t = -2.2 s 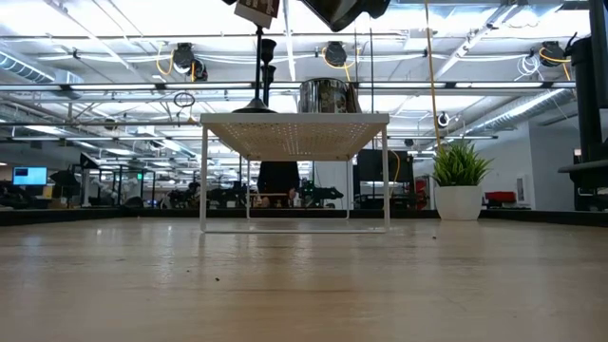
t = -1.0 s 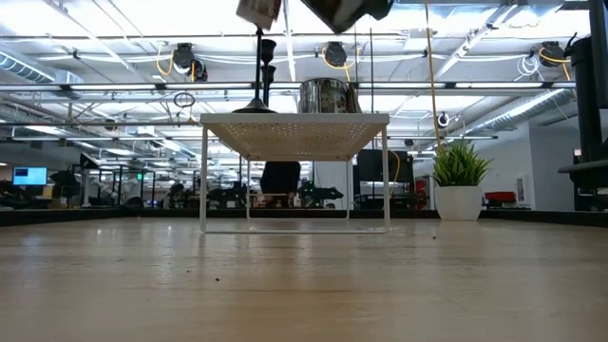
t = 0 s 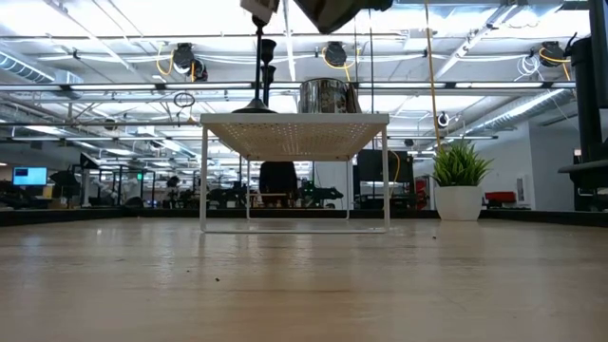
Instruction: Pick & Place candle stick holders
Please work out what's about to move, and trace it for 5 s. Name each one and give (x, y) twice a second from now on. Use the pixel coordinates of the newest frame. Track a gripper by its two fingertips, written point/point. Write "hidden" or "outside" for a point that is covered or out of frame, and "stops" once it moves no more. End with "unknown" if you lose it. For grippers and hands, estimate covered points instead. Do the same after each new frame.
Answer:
glass candle jar with tag: (323, 4) (328, 11) (350, 11) (364, 26) (353, 42) (339, 63) (330, 78) (330, 81) stops
robot's left gripper: outside outside outside (112, 14)/outside (121, 59)/(134, 14) (157, 72)/(164, 34) (162, 77)/(168, 43) (164, 81)/(170, 48) stops
robot's right gripper: outside/(322, 7) outside/(331, 21) (334, 7)/(358, 25) (343, 14)/(369, 46) (335, 30)/(359, 59) (320, 55)/(344, 81) (309, 78)/(334, 104) (308, 86)/(335, 110) stops

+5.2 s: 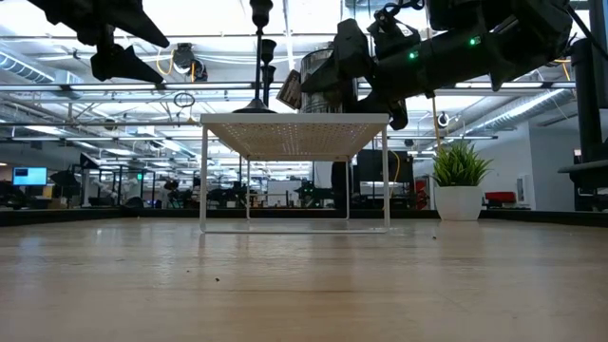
robot's left gripper: (165, 81)/(169, 46) (165, 80)/(170, 46) (165, 80)/(170, 46) (165, 80)/(170, 46) (169, 76)/(174, 39) (167, 65)/(156, 21) (165, 60)/(142, 15) (147, 74)/(119, 31) (155, 86)/(124, 42) stops
robot's right gripper: (305, 86)/(333, 114) (305, 88)/(333, 113) (306, 78)/(333, 101) (318, 46)/(343, 68) (327, 12)/(349, 37) outside/(401, 29) (463, 14)/(446, 60) (472, 17)/(454, 65) (471, 12)/(454, 67) (474, 9)/(454, 68) (458, 40)/(452, 77)

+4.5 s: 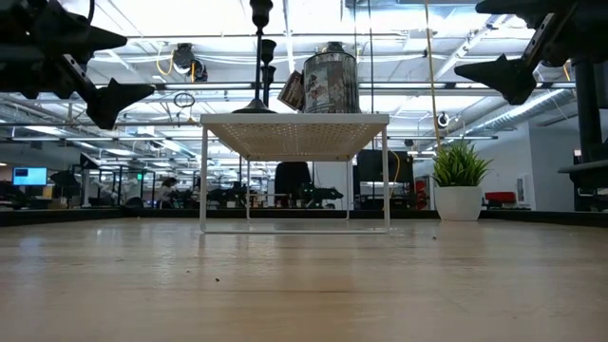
robot's left gripper: (154, 89)/(125, 43) (154, 90)/(126, 41) (153, 85)/(120, 39) (152, 94)/(119, 50) (154, 91)/(119, 52) (157, 93)/(120, 56) (162, 97)/(134, 64) (163, 107)/(141, 78) stops
robot's right gripper: (474, 9)/(454, 68) (458, 40)/(452, 77) (463, 46)/(463, 47) (462, 72)/(462, 72) (472, 94)/(472, 94) (476, 122)/(476, 122) (473, 129)/(473, 129) (471, 124)/(471, 124) stops

